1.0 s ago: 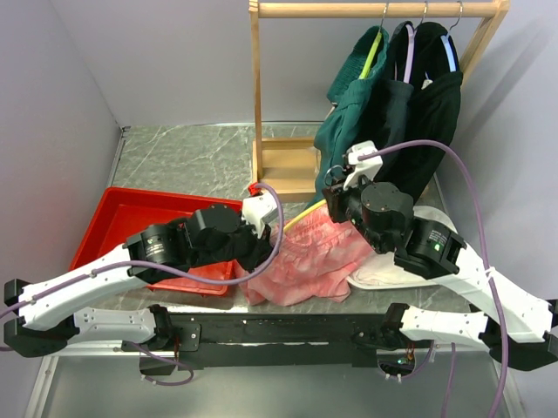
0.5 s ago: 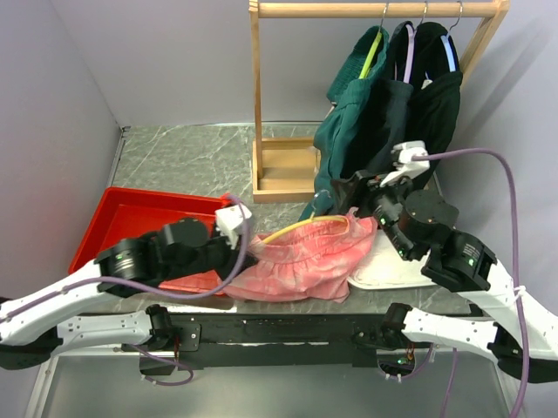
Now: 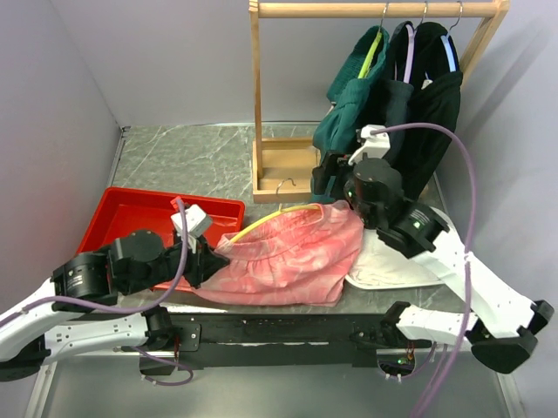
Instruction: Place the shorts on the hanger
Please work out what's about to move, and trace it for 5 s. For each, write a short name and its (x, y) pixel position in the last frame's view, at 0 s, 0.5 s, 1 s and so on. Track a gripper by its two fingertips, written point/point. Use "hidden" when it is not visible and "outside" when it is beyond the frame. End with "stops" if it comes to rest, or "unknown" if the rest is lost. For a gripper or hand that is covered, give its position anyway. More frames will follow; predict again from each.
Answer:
pink patterned shorts: (282, 257) (270, 259) (252, 256) (256, 229) (259, 202) (264, 175) (272, 145) (279, 138) (288, 135) (295, 136) (296, 138)
yellow hanger: (274, 216) (256, 212) (238, 207) (243, 168) (247, 128) (258, 91) (270, 57) (280, 46) (301, 47) (309, 48) (311, 49)
robot's left gripper: (228, 257)/(229, 259) (209, 256)/(211, 258) (193, 251)/(195, 253) (186, 234)/(188, 236) (214, 192)/(216, 193) (237, 151)/(240, 152) (252, 114)/(255, 115) (266, 98)/(269, 98) (286, 92)/(288, 93) (283, 95)/(303, 100) (252, 155)/(284, 159)
robot's right gripper: (315, 169)/(344, 170) (311, 172)/(341, 176) (319, 168)/(348, 177) (341, 170)/(369, 182) (339, 170)/(367, 182) (340, 170)/(368, 182) (342, 169)/(371, 181) (343, 170)/(371, 182) (346, 169)/(374, 181) (345, 176)/(374, 187) (341, 188)/(369, 196)

